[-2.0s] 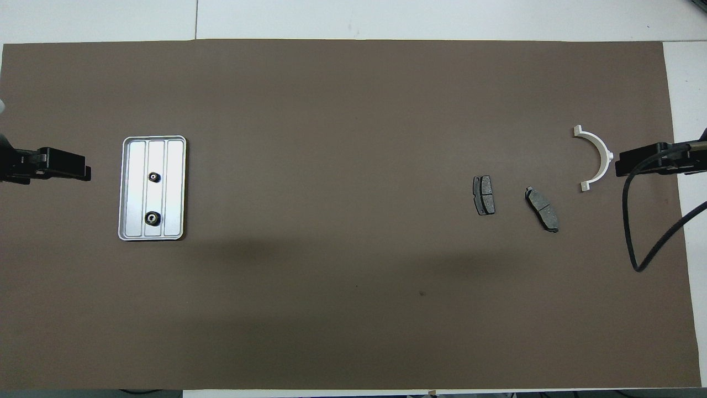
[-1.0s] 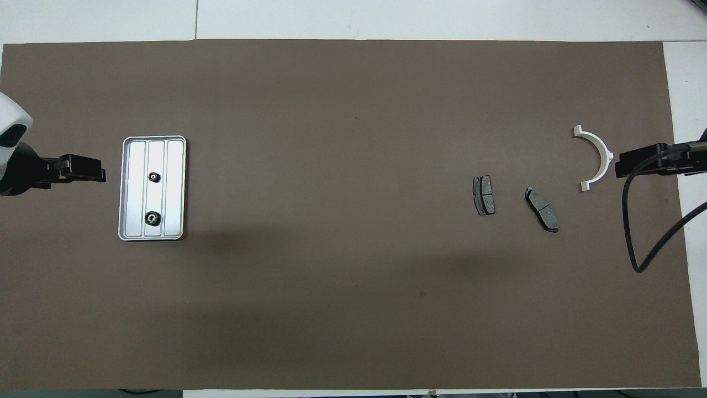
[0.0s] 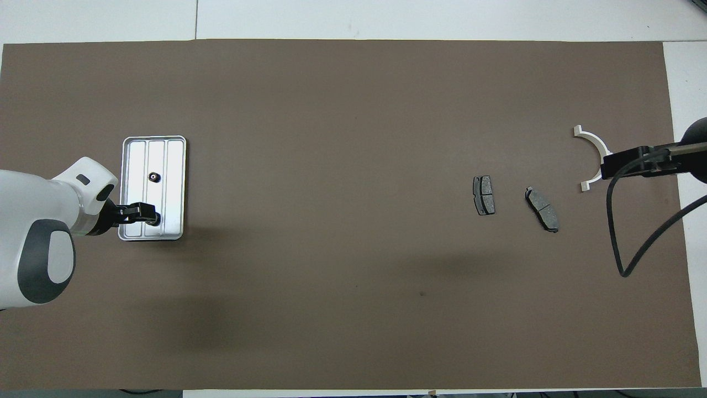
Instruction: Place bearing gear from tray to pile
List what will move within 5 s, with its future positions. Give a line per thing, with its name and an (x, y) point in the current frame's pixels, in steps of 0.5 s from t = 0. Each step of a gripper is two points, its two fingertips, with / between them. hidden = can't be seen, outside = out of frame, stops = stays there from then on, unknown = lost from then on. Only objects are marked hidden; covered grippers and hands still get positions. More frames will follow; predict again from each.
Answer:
robot's left gripper: (152, 216)/(118, 222) (160, 212)/(132, 218) (162, 213)/(134, 218) (161, 214)/(138, 218) (160, 214)/(142, 217) (167, 199)/(153, 203) (273, 177)/(258, 184) (313, 182)/(301, 189) stops
robot's right gripper: (670, 167)/(606, 171) (667, 163)/(603, 167) (652, 163)/(588, 169) (651, 163)/(588, 169) (651, 163)/(588, 169) (652, 164)/(588, 170) (652, 164)/(589, 170) (654, 164)/(591, 170) (651, 167)/(589, 172) (648, 174)/(586, 180) (647, 175)/(585, 181)

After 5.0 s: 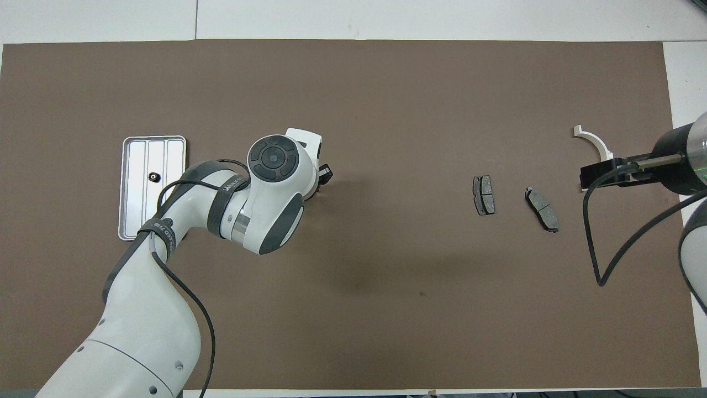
robot's left gripper: (313, 186)/(299, 194) (298, 166)/(265, 188) (187, 160)/(145, 176) (154, 162)/(117, 172) (159, 165)/(128, 172) (163, 171)/(136, 177) stops
robot's right gripper: (647, 175)/(585, 181) (637, 176)/(575, 181) (508, 191)/(452, 180) (386, 196)/(344, 179) (341, 191)/(306, 173) (325, 200)/(291, 183) (322, 204)/(290, 188) (321, 200)/(293, 186) (315, 196)/(298, 187) (318, 189)/(306, 182) (411, 130)/(394, 128)

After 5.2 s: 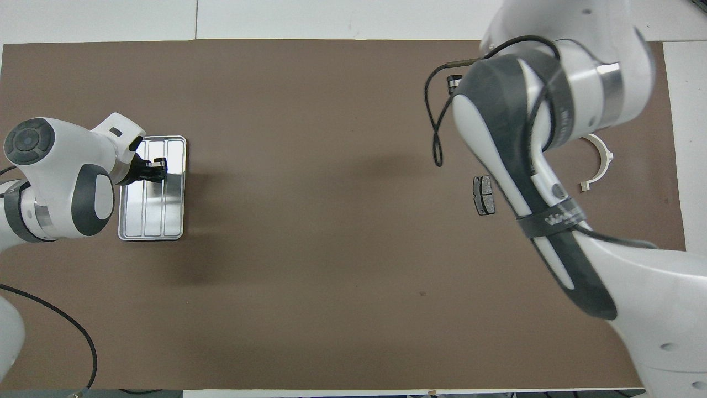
smaller black bearing gear: (156, 176) hidden hidden hidden hidden (320, 182) (320, 182) (320, 182) hidden hidden hidden
robot's left gripper: (159, 173)/(149, 175) (166, 168)/(157, 170) (276, 161)/(266, 166) (321, 172)/(313, 176) (323, 178)/(315, 182) (316, 161)/(289, 178) (169, 137)/(122, 162) (96, 163)/(40, 183) (97, 175)/(41, 193) (94, 185)/(37, 200) (95, 186)/(38, 200)
robot's right gripper: (469, 109)/(450, 110) (555, 94)/(539, 99) (539, 121)/(525, 125) (530, 130)/(517, 134) (533, 129)/(506, 134) (521, 132)/(477, 136) (446, 166)/(401, 157) (372, 198)/(333, 180) (345, 195)/(311, 177) stops

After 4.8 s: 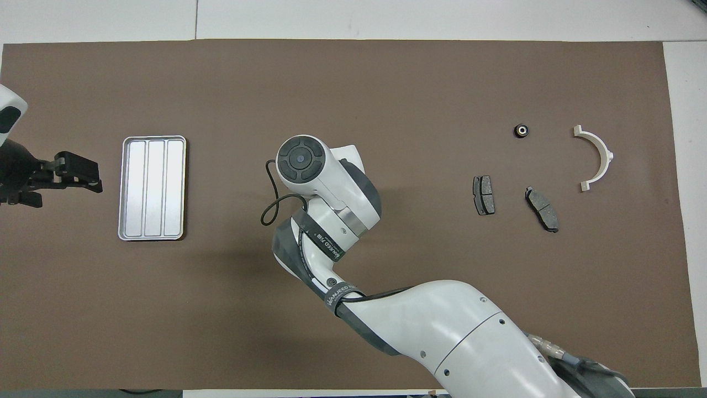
robot's right gripper: (343, 195)/(312, 180) (332, 188)/(316, 180) (330, 183)/(321, 179) (416, 131)/(405, 129) (511, 114)/(500, 116) (493, 139)/(483, 140) (486, 141)/(477, 142) (491, 137)/(468, 138) (537, 126)/(490, 128) (607, 141)/(550, 146) (679, 145)/(618, 153)

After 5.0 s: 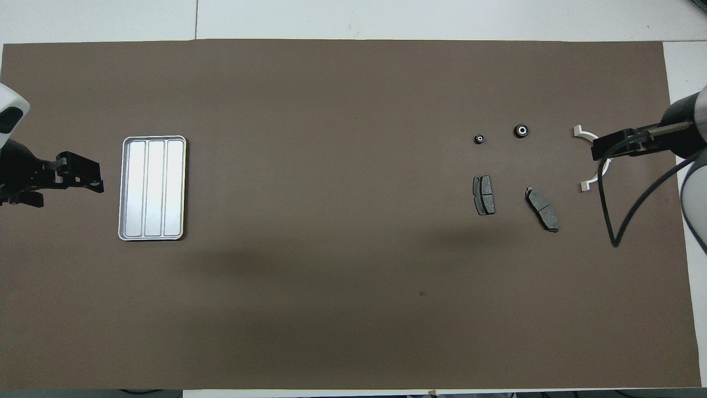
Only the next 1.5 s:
robot's right gripper: (682, 146)/(620, 153) (683, 163)/(619, 165) stops

